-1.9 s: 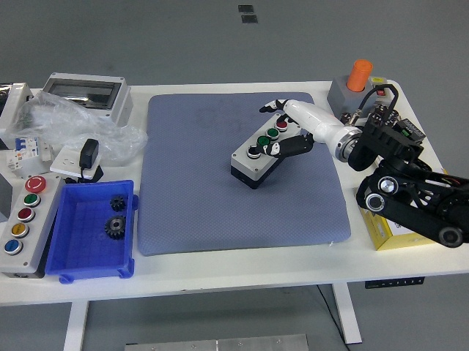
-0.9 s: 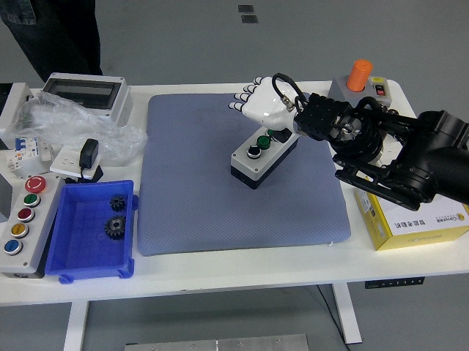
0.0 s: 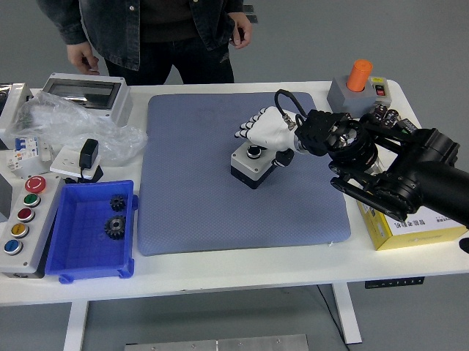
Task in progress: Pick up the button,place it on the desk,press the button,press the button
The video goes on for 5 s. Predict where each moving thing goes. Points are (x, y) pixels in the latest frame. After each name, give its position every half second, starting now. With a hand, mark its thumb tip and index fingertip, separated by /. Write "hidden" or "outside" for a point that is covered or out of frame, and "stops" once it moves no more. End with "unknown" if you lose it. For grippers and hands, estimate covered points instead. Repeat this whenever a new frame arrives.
grey four-button control box: (265, 151) (262, 151) (260, 150) (261, 153) (265, 162) (272, 168) (282, 170) (276, 170) stops
white and black robot hand: (273, 163)/(235, 135) (265, 167)/(228, 140) (261, 170)/(229, 145) (262, 173)/(230, 150) (257, 179)/(232, 152) (256, 180)/(241, 152) (260, 178)/(255, 150) (258, 181)/(246, 151) (258, 186)/(239, 143) (268, 181)/(251, 134) (275, 178)/(260, 132)
human hand on the left: (95, 67)/(99, 73) (130, 48)/(133, 53) (133, 50)/(134, 56) (136, 53)/(138, 59) (136, 57)/(139, 63) (137, 60)/(139, 66) (137, 61)/(139, 67) (141, 64)/(141, 71) (133, 57)/(136, 65) stops
human hand on the right: (237, 43)/(237, 48) (261, 64)/(265, 70) (257, 102)/(268, 110) (261, 102)/(277, 111) (261, 79)/(267, 86) (263, 63)/(263, 70) (263, 64)/(264, 69) (261, 93)/(275, 110) (256, 103)/(272, 126) stops

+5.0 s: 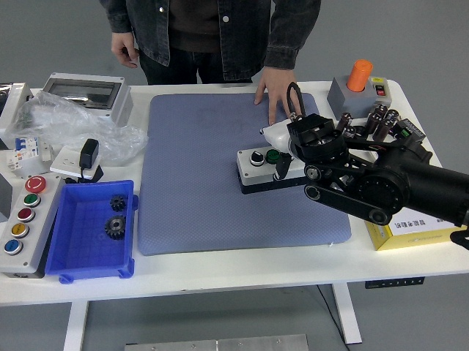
grey four-button control box: (278, 167) (278, 167) (278, 167) (268, 168) (260, 172) (259, 173) (259, 175) stops
white and black robot hand: (275, 178)/(260, 132) (271, 180)/(258, 137) (275, 181)/(265, 143) (263, 182)/(254, 144) (253, 185)/(246, 147) (249, 185)/(247, 148) (249, 188)/(248, 150) (249, 192)/(245, 153) (248, 193)/(239, 151) (238, 183)/(233, 130) (276, 170)/(281, 108)
human hand on the left: (134, 59)/(136, 67) (134, 59)/(136, 67) (133, 59)/(136, 67) (134, 59)/(136, 67) (139, 51)/(140, 57) (129, 31)/(129, 37) outside outside outside outside outside
human hand on the right: (256, 103)/(271, 125) (256, 103)/(272, 126) (256, 103)/(272, 127) (256, 103)/(271, 125) (256, 103)/(272, 125) (245, 88)/(261, 102) (192, 56)/(204, 64) (53, 42)/(61, 51) outside outside outside

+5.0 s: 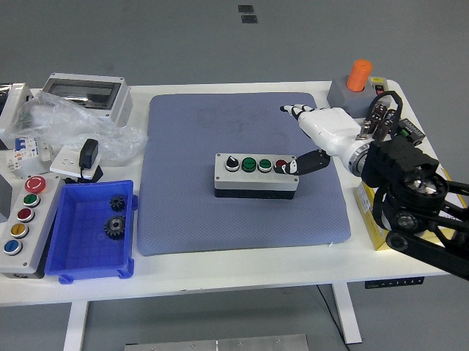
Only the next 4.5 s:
white and black robot hand: (276, 170)/(281, 108) (307, 195)/(293, 147) (292, 200)/(268, 167) (297, 196)/(281, 163) (299, 184)/(284, 151) (297, 145)/(284, 114) (318, 104)/(308, 69) (393, 68)/(354, 48) (457, 63)/(400, 47) (468, 63)/(409, 46)

